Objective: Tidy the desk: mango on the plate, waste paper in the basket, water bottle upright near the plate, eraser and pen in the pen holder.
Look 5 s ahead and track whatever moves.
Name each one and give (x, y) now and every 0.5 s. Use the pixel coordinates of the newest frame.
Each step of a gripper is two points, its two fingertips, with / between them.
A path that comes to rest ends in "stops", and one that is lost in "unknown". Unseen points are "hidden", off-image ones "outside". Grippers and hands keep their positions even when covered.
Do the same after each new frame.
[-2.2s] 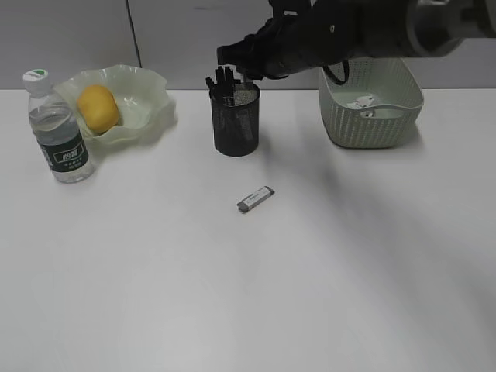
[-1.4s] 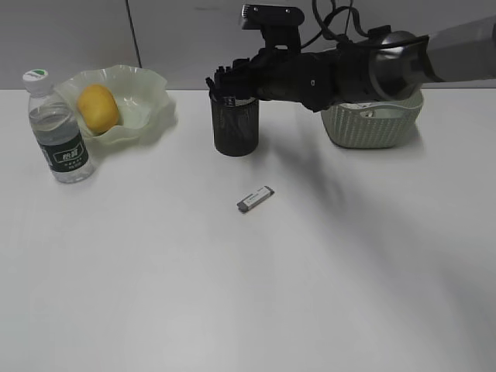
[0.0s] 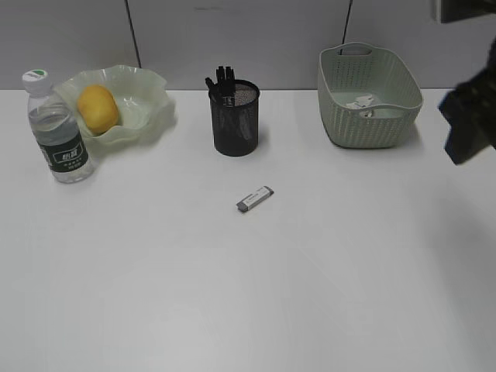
grey and white eraser: (255, 199) (255, 199) (255, 199) (255, 199) (255, 199) (255, 199) (255, 199) (255, 199) (255, 199) (255, 161) (256, 120)
robot's left gripper: outside outside outside outside outside (124, 109)/(153, 119) (222, 135)/(247, 149) (243, 170)/(267, 185) (240, 184)/(261, 199) (244, 193)/(254, 201) (249, 174)/(257, 179)
robot's right gripper: (452, 149)/(490, 138) outside outside stops

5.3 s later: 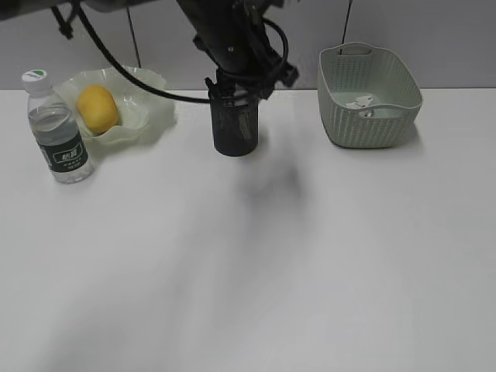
grey and white eraser: (256, 94) (232, 62) (237, 84) (239, 92) hidden hidden hidden hidden hidden hidden hidden
robot's left gripper: (257, 95)/(266, 99) (230, 49)/(240, 51) (234, 78)/(243, 80) (228, 80)/(246, 85) (200, 58)/(226, 65) (157, 35)/(190, 44) (14, 60)/(54, 68) outside outside stops

